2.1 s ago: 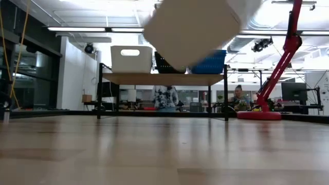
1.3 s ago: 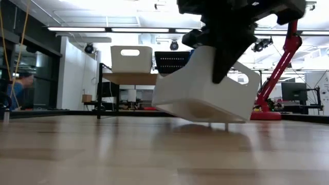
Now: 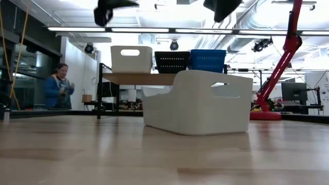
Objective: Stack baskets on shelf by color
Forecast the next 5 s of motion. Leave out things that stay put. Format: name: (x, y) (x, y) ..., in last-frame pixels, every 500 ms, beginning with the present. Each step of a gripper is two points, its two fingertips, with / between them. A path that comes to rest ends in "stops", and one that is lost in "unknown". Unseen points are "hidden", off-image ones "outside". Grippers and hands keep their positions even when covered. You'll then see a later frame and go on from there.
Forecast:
white plastic basket: (197, 103) (197, 103) (197, 103) (197, 103) (192, 102) (155, 41) (134, 12) (135, 9) (134, 30) (132, 36) (131, 49)
robot's left gripper: (139, 4)/outside (152, 46)/(157, 36) (156, 81)/(161, 75) (149, 104)/(156, 101) (148, 109)/(153, 107) (148, 88)/(148, 88) outside (123, 17)/(123, 17) (122, 32)/(122, 32) (125, 34)/(125, 34) (126, 36)/(126, 37)
robot's right gripper: (229, 14)/(217, 28) outside/(240, 7) outside/(266, 9) outside/(287, 6) (309, 27)/(307, 39) (305, 35)/(303, 46) (292, 37)/(293, 47) (287, 39)/(289, 48) (280, 36)/(284, 45) (278, 36)/(282, 45) (276, 35)/(280, 44)

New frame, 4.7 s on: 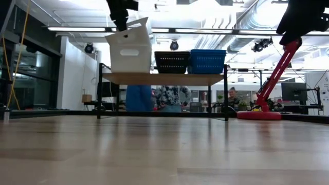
white plastic basket: (131, 39) (131, 55) (131, 55) (131, 55) (131, 55) (131, 55) (131, 48) (132, 40) (129, 26) (126, 37) (128, 44)
robot's left gripper: (126, 36)/(126, 36) (126, 36)/(126, 37) (124, 20)/(127, 20) (110, 25)/(116, 20) (110, 45)/(118, 41) (114, 52)/(121, 49) (118, 50)/(118, 49) (121, 38)/(121, 38) (119, 30)/(119, 30) (116, 42)/(116, 42) (117, 47)/(117, 47)

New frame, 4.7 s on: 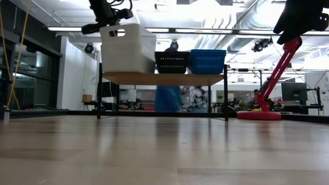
white plastic basket: (127, 41) (128, 45) (128, 50) (127, 50) (127, 50) (128, 51) (130, 52) (132, 54) stops
white plastic basket: (127, 59) (127, 59) (127, 59) (127, 59) (127, 59) (128, 59) (130, 59) (133, 60) stops
robot's left gripper: (116, 45)/(116, 45) (117, 47)/(117, 47) (116, 41)/(122, 38) outside (109, 23)/(109, 23) (126, 53)/(126, 53) (144, 56)/(144, 56) (153, 56)/(153, 56) outside outside outside
robot's right gripper: (274, 35)/(278, 44) (274, 35)/(278, 44) (274, 35)/(279, 44) (274, 35)/(278, 44) (273, 34)/(278, 44) (265, 37)/(273, 45) (266, 37)/(273, 46) (266, 38)/(273, 46) (267, 38)/(274, 46) (259, 34)/(266, 42) (261, 35)/(268, 43)

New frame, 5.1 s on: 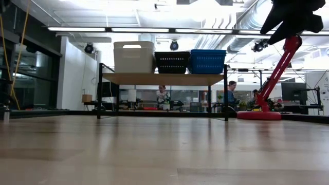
white plastic basket: hidden hidden hidden (4, 100) (4, 100) (4, 100) (44, 36) (112, 8) (133, 26) (133, 33) (133, 34)
robot's left gripper: outside outside outside outside outside outside outside outside (133, 29)/(133, 29) (131, 34)/(131, 34) (134, 34)/(134, 34)

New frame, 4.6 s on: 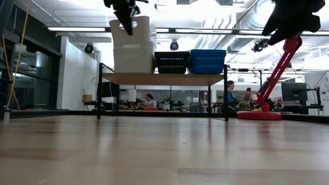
white plastic basket: (133, 33) (134, 34) (133, 37) (133, 38) (132, 38) (130, 38) (129, 39) (131, 44) (131, 48) stops
robot's left gripper: (131, 34)/(131, 34) (134, 34)/(134, 34) (134, 34)/(132, 34) (139, 34)/(137, 33) (137, 33)/(137, 33) (134, 34)/(134, 34) (132, 35)/(132, 35) (132, 35)/(130, 35) (127, 26)/(126, 26) (116, 36)/(116, 36) (115, 52)/(115, 52)

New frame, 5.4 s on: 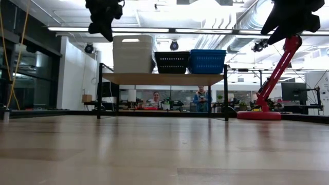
robot's left gripper: (111, 41)/(111, 41) (112, 43)/(112, 43) (115, 40)/(115, 40) (114, 42)/(114, 42) (115, 45)/(115, 45) (112, 45)/(112, 45) (115, 44)/(115, 44) (116, 43)/(116, 43) (117, 6)/(117, 6) outside outside

